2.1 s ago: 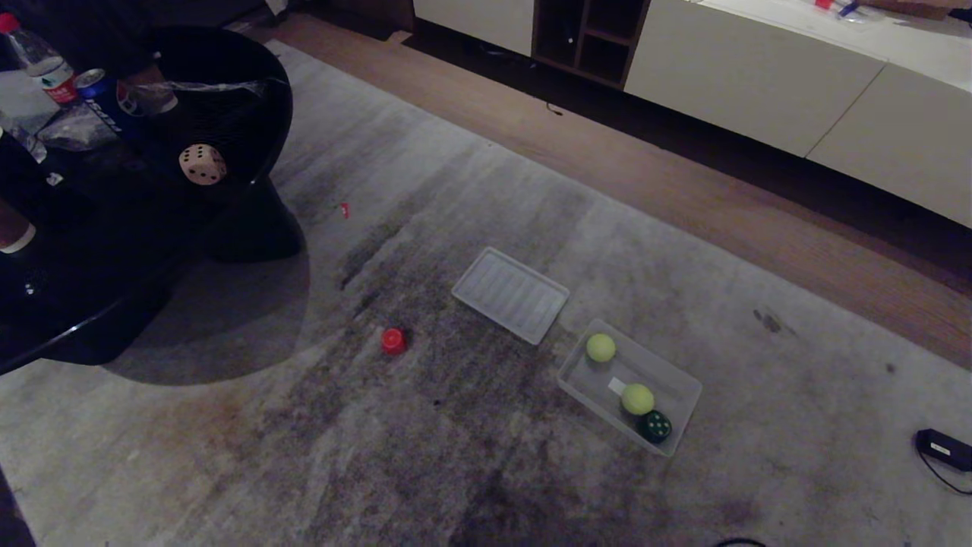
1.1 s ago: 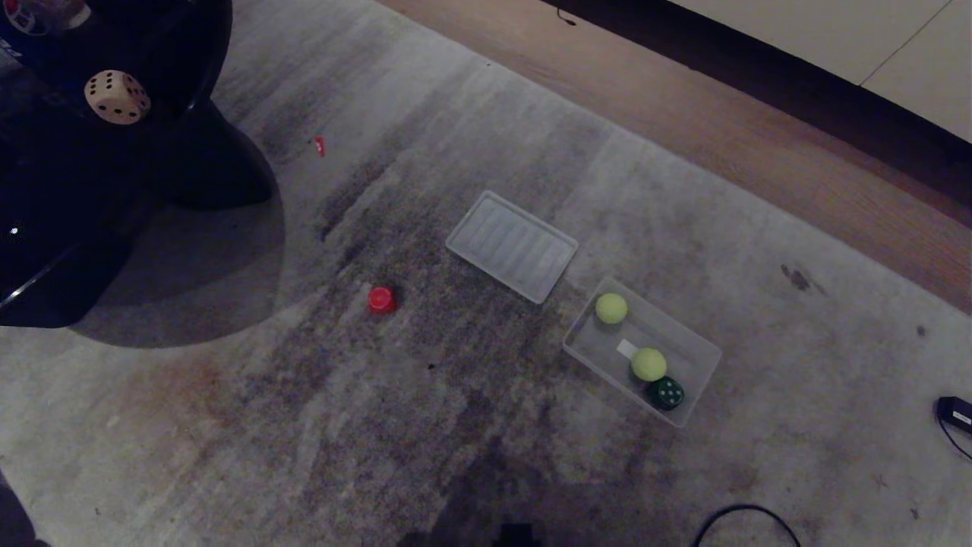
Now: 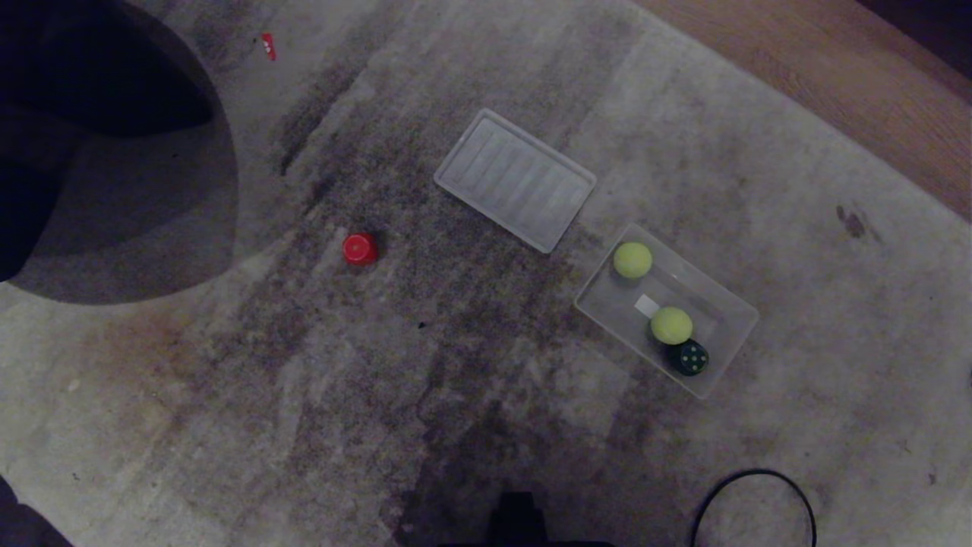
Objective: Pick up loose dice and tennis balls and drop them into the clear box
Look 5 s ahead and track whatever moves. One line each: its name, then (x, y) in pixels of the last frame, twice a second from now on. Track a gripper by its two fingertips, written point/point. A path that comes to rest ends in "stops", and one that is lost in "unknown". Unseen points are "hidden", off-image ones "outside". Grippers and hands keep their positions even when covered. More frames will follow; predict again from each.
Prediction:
yellow die: hidden hidden hidden hidden hidden (767, 298) (749, 278) (717, 269) (703, 267) stops
red die: (358, 249) (346, 227) (337, 213) stops
yellow-green tennis ball: (671, 325) (686, 309) (694, 301) stops
robot's right gripper: outside outside outside outside (945, 422)/outside (791, 317)/(828, 331) (734, 261)/(765, 274) (729, 272)/(779, 289) (799, 317)/(844, 331) (945, 474)/(947, 474) outside

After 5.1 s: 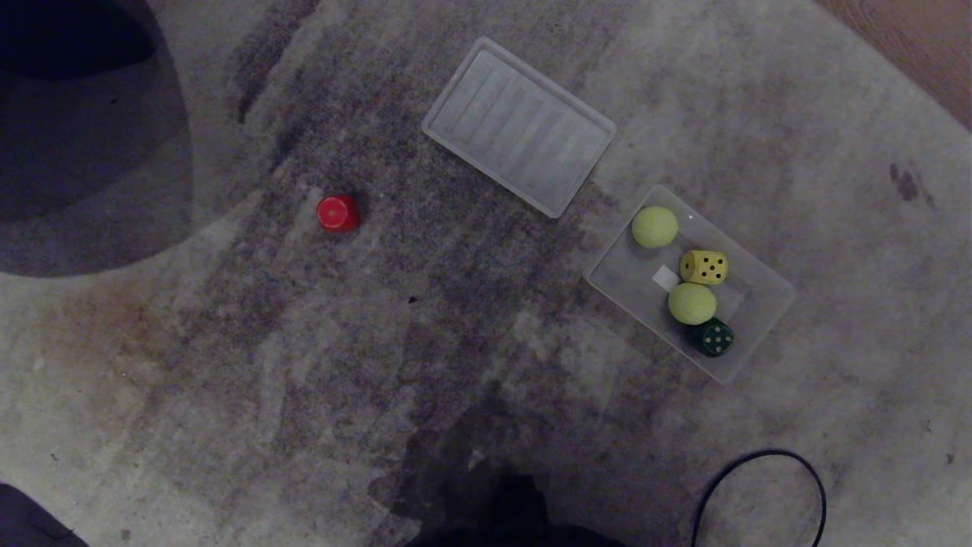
yellow die: (703, 267) (703, 267) (692, 280) (680, 293) (668, 308) (658, 327) (650, 346) (642, 365) (638, 385) (634, 407) (632, 429)
red die: (337, 213) (337, 213) (347, 229) (357, 246) (367, 264) (377, 287) (384, 310) (391, 331) (397, 353) (400, 375) (403, 398)
yellow-green tennis ball: (693, 302) (693, 302) (682, 314) (672, 325) (661, 339) (653, 356) (644, 374) (639, 392) (635, 412) (631, 433) (629, 454)

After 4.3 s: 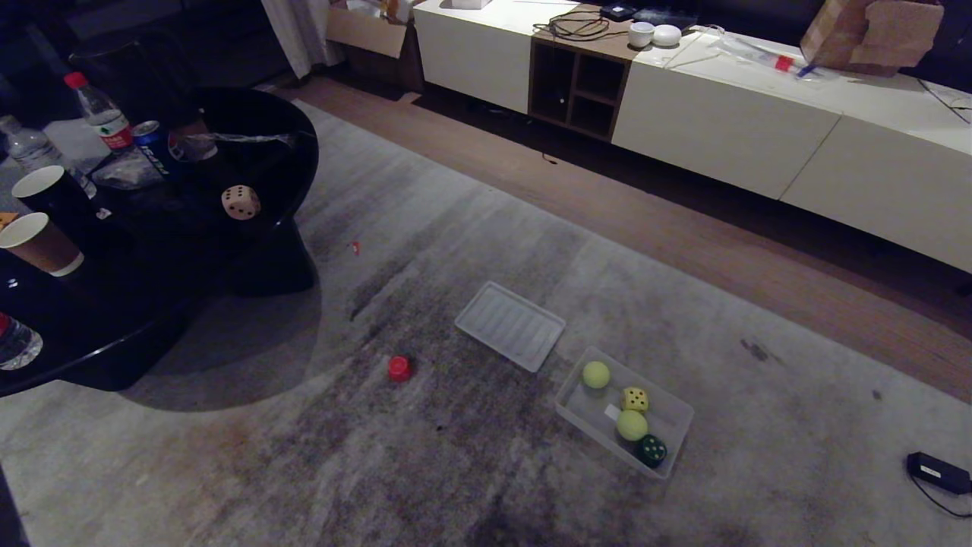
yellow die: (635, 400) (633, 422) (630, 444) (668, 465) (705, 487) (735, 504) hidden hidden hidden hidden hidden
red die: (399, 368) (402, 391) (406, 413) (439, 410) (473, 406) (516, 405) (598, 416) (635, 423) (644, 438) (653, 463) (668, 505)
yellow-green tennis ball: (632, 425) (630, 447) (627, 468) (664, 490) (700, 511) (729, 529) hidden hidden hidden hidden hidden

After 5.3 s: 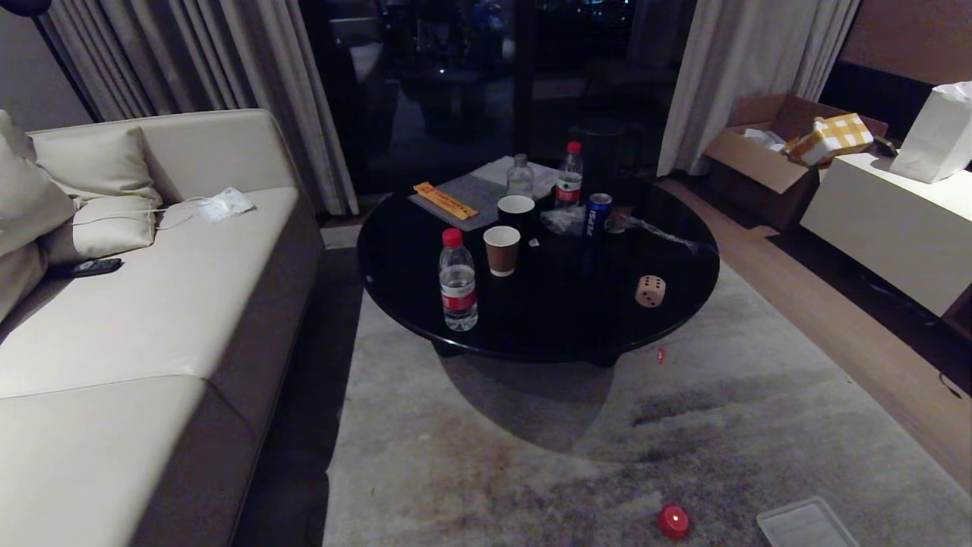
red die: (674, 521) (674, 521) (673, 528) (673, 516) (674, 501) (675, 485) (678, 466) (682, 447) (687, 429) (693, 412) (703, 396)

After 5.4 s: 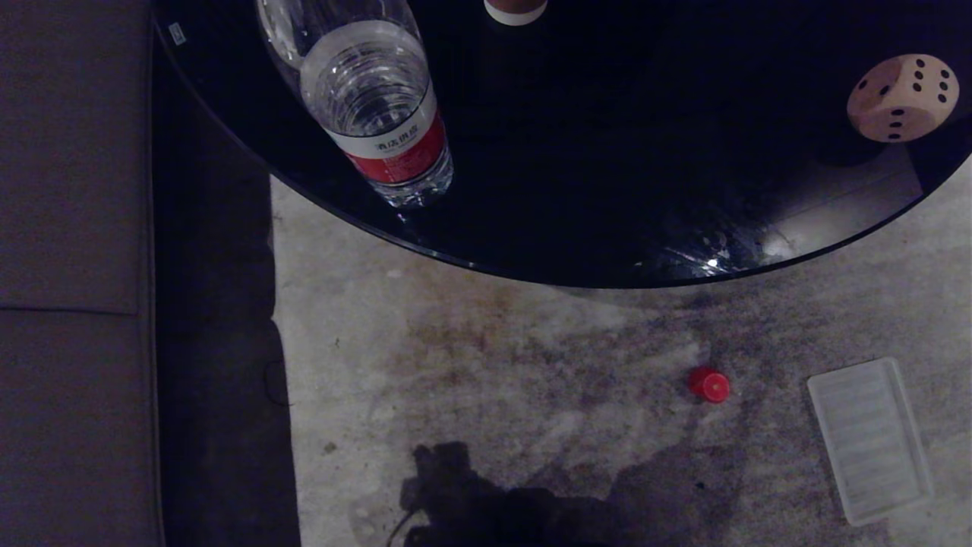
red die: (711, 384) (711, 384) (711, 384) (706, 344) (703, 331) stops

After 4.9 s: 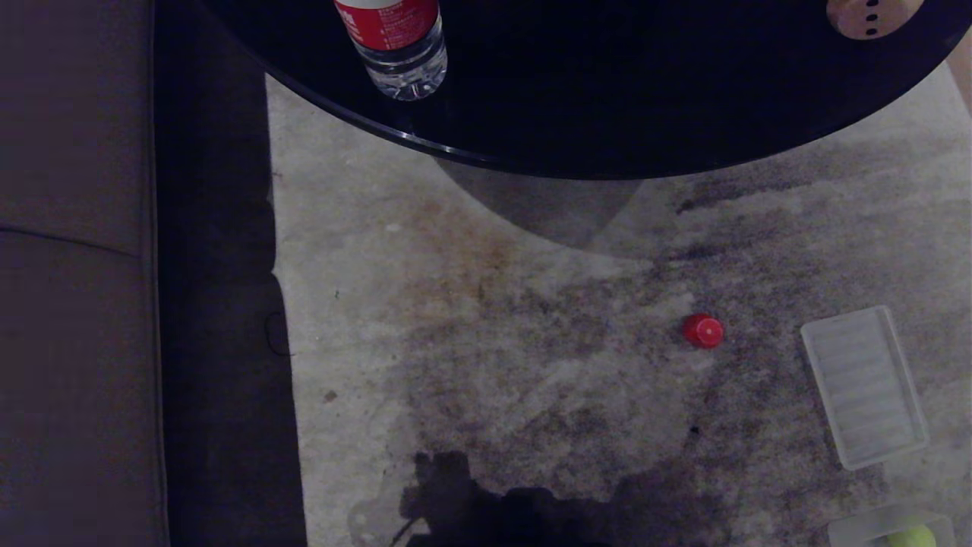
red die: (703, 331) (703, 331) (713, 322) (724, 312) stops
robot's right gripper: outside outside outside outside outside (939, 467)/(941, 468) (795, 358)/(796, 358) (738, 341)/(776, 351) (719, 325)/(770, 342) (705, 309)/(759, 332) (701, 300)/(742, 318)

